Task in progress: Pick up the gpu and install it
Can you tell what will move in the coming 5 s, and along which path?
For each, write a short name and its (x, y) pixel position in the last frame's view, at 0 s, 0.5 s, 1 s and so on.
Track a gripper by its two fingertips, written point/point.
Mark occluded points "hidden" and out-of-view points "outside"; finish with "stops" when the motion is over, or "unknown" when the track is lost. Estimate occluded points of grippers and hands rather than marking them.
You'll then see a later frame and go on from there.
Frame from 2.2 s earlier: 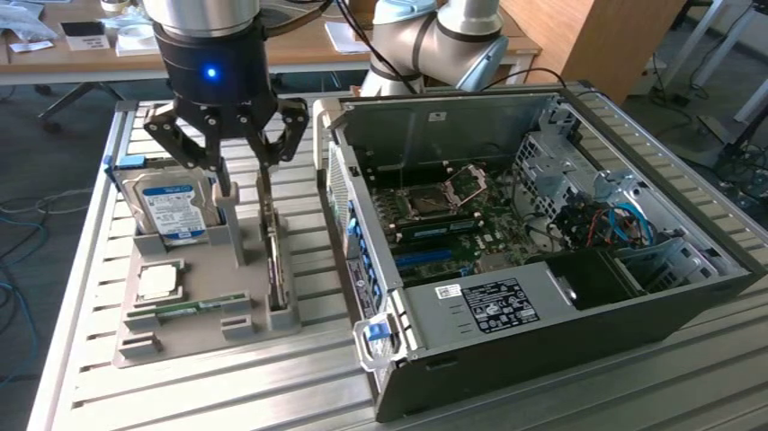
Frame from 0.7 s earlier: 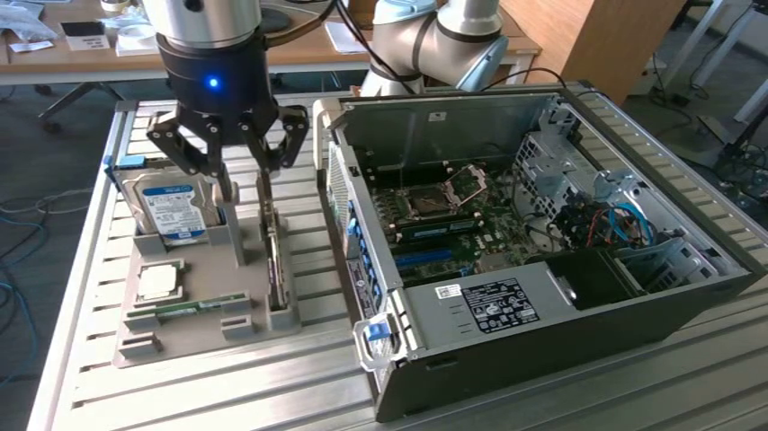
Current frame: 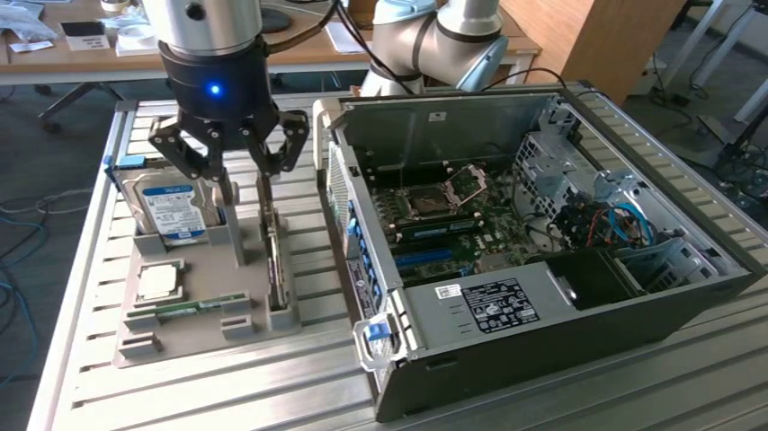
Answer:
gripper: (268, 199)/(232, 202) (268, 202)/(233, 205) (269, 205)/(234, 209) (269, 208)/(235, 212) (269, 209)/(235, 212) (269, 209)/(235, 212) (271, 209)/(236, 212) (271, 212)/(237, 215) stops

